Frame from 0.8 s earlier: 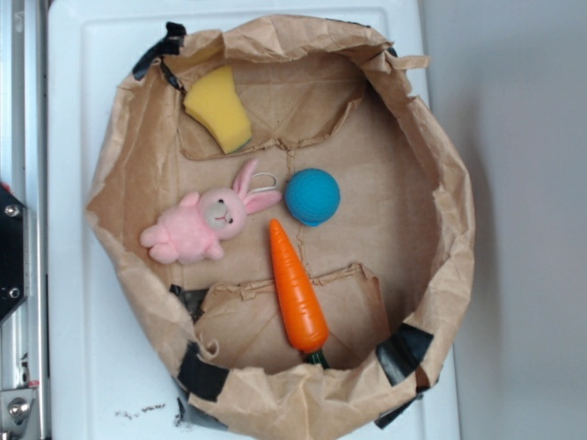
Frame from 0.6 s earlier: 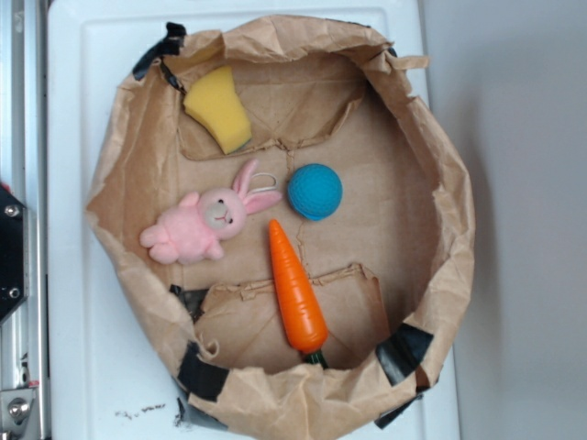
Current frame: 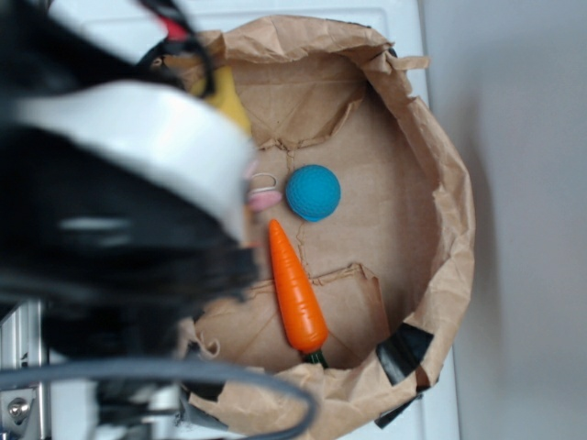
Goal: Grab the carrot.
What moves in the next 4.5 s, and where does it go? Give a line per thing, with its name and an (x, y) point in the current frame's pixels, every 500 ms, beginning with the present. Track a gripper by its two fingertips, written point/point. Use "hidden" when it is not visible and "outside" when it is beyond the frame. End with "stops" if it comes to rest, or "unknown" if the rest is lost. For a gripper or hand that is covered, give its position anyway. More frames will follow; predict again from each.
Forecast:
orange toy carrot: (298, 293) (298, 293) (298, 293) (298, 293) (298, 293) (296, 296) (291, 299) (307, 307) (335, 278) (319, 216)
blue dimpled ball: (313, 192) hidden hidden hidden hidden hidden (313, 192) (316, 205) hidden hidden
black robot gripper: (87, 275)/(216, 225) (275, 253)/(388, 203) (250, 256)/(353, 210) (248, 266)/(338, 225) (254, 292)/(327, 258) (264, 298)/(319, 275) (270, 304)/(310, 289) (288, 314)/(321, 292) (317, 291)/(349, 260) (301, 235)/(335, 193)

